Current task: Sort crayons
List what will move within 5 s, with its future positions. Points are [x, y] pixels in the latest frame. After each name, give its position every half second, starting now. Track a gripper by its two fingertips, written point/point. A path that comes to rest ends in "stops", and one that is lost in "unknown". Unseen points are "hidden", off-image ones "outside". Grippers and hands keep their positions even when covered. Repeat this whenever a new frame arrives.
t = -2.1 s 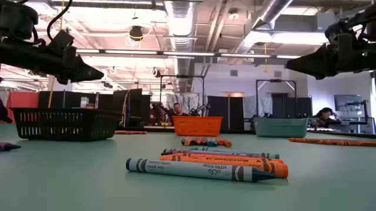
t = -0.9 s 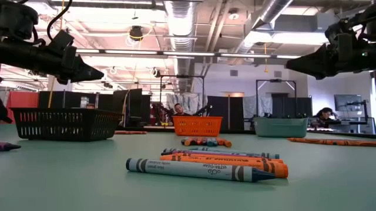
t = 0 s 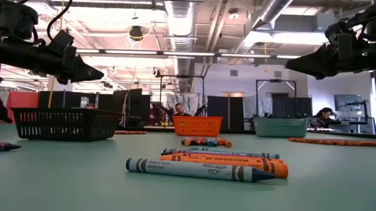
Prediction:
robot's left gripper: [101, 77]/[103, 76] [101, 77]/[103, 76] [101, 77]/[103, 76] [101, 77]/[103, 76] [101, 77]/[103, 76] [99, 76]/[102, 71] [103, 78]/[106, 73] [115, 86]/[116, 81] [127, 85]/[127, 82] [118, 95]/[119, 94] [112, 70]/[113, 68]
robot's right gripper: [287, 66]/[287, 68] [287, 66]/[287, 68] [287, 66]/[287, 68] [287, 66]/[287, 68] [287, 65]/[287, 68] [288, 43]/[288, 45] [268, 59]/[268, 61] [261, 91]/[261, 93] [282, 110]/[283, 110] [289, 131]/[292, 130] [293, 130]/[297, 128]

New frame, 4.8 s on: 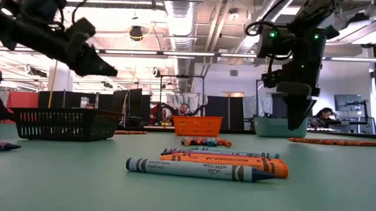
orange crayon: [312, 141] [312, 141] [311, 141] [310, 141] [242, 104] [224, 103] [206, 103] [197, 102] [230, 97] [268, 97] [287, 111]
robot's left gripper: [116, 72]/[117, 71] [107, 74]/[108, 72] [105, 71]/[105, 68] [104, 74]/[104, 72] [104, 74]/[104, 72] [104, 74]/[104, 72] [103, 78]/[103, 76] [103, 79]/[103, 77] [102, 81]/[102, 79] [101, 83]/[102, 80] [100, 84]/[101, 82]
robot's right gripper: [292, 129]/[295, 127] [294, 138]/[298, 135] [295, 145]/[296, 143] [292, 143]/[292, 143] [229, 94]/[229, 94] [192, 80]/[192, 80] [188, 97]/[188, 96] [188, 97]/[189, 96] [217, 80]/[217, 80] [272, 112]/[273, 112] [298, 130]/[298, 129]

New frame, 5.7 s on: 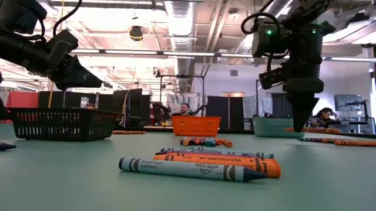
orange crayon: [313, 130] [313, 135] [313, 139] stops
orange plastic basket: [196, 126] [196, 126] [196, 126] [196, 126] [196, 126] [196, 126] [198, 126] [202, 99] [230, 77] [262, 77] [287, 83]
robot's right gripper: [298, 131]/[298, 130] [299, 131]/[299, 130] [266, 116]/[268, 116] [223, 101]/[227, 104] [215, 115]/[219, 117] [213, 117]/[218, 119] [212, 122]/[213, 123] [211, 87]/[211, 87] [236, 65]/[236, 65] [278, 30]/[278, 30] [272, 51]/[272, 51]

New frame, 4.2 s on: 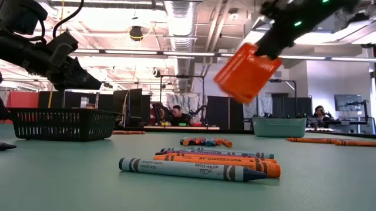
orange plastic basket: [247, 73] [272, 79] [275, 79] [242, 74] [206, 96] [197, 123] stops
orange crayon: hidden hidden [314, 143] [329, 150] [338, 155] [345, 159] stops
robot's right gripper: [259, 51]/[259, 51] [278, 32]/[278, 32] [270, 56]/[270, 56] [241, 51]/[241, 51] [220, 99]/[220, 99] [213, 119]/[213, 119] [213, 118]/[216, 120] [213, 91]/[217, 94] [245, 48]/[244, 53] [317, 94]/[309, 98] [316, 92]/[305, 97]

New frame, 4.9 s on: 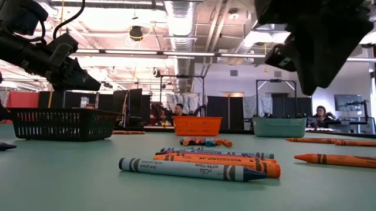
orange crayon: [313, 140] [313, 140] [313, 140] [313, 140] [313, 140] [313, 140] [313, 140] [313, 140] [261, 113] [218, 100] [195, 105]
robot's left gripper: [98, 88]/[100, 86] [99, 88]/[100, 86] [99, 88]/[100, 86] [99, 88]/[100, 86] [98, 88]/[100, 86] [100, 80]/[99, 78] [101, 65]/[98, 62] stops
robot's right gripper: [316, 89]/[305, 95] [285, 99]/[282, 100] [298, 129]/[297, 128] [303, 136]/[302, 136] [302, 143]/[300, 142] [303, 143]/[303, 143] [299, 143]/[299, 143] [297, 143]/[297, 143] [273, 124]/[273, 124] [198, 85]/[198, 85] [188, 105]/[188, 105]

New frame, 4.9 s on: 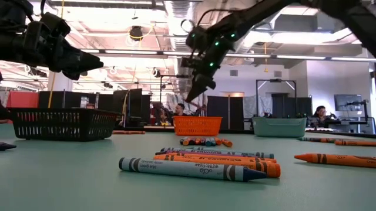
robot's right gripper: [187, 101]/[187, 101] [193, 108]/[193, 107] [219, 69]/[219, 72] [303, 76]/[299, 78] [338, 113]/[336, 113] [373, 108]/[372, 110] outside [266, 61]/[265, 62] [248, 107]/[244, 111] outside/[364, 88] outside

